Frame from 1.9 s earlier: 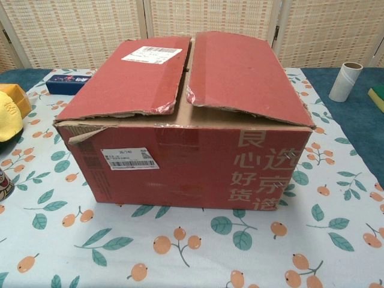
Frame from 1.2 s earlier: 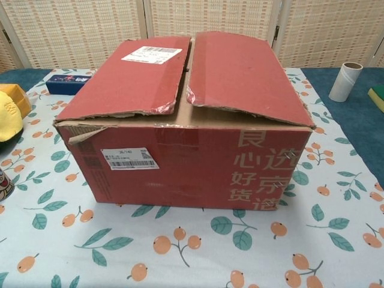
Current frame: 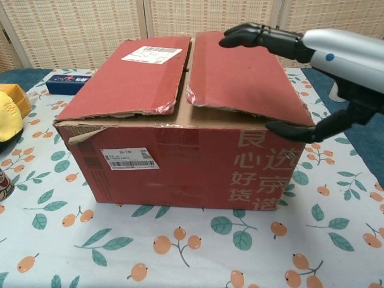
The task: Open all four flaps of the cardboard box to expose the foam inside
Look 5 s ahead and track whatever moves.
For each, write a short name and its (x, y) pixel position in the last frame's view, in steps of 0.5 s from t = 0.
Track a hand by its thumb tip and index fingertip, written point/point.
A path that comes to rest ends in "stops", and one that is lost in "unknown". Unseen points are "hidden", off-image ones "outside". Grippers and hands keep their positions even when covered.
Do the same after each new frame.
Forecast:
left robot hand: outside outside outside outside outside outside outside (16, 125)/(59, 56) (29, 133)/(73, 55) (66, 131)/(106, 45) (116, 119)/(145, 39)
right robot hand: (267, 125)/(220, 43) (223, 116)/(178, 39) (197, 105)/(153, 30) (220, 64)/(187, 9) outside outside outside outside outside outside outside

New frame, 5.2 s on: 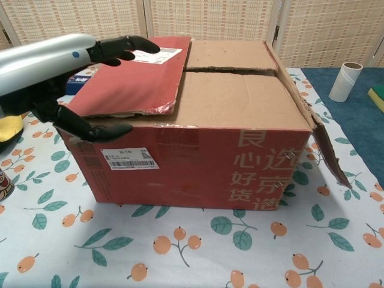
left robot hand: (131, 128)/(158, 50) (154, 126)/(176, 50) (167, 119)/(187, 47) (163, 114)/(185, 38) (154, 82)/(177, 8) (108, 25)/(122, 0) (53, 7)/(60, 0) outside outside outside outside

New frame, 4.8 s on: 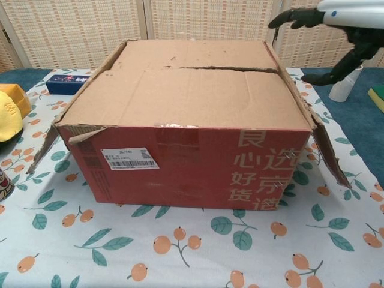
right robot hand: (302, 78)/(269, 26) (258, 81)/(230, 35) (245, 70)/(222, 41) (237, 55)/(219, 20) (237, 12)/(219, 0) outside outside (263, 11)/(253, 0) (259, 39)/(247, 11) (244, 55)/(232, 23) (240, 51)/(227, 18)

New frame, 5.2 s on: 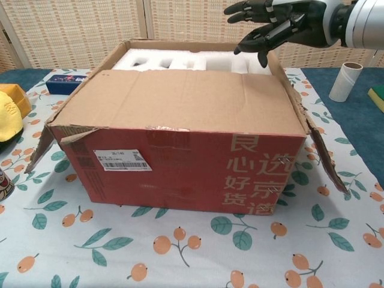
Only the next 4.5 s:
right robot hand: (239, 46)/(225, 12) (236, 56)/(223, 21) (242, 55)/(228, 20) (238, 63)/(221, 27) (231, 48)/(211, 20) (230, 11)/(207, 0) outside (318, 61)/(239, 0) (351, 87)/(282, 0) outside

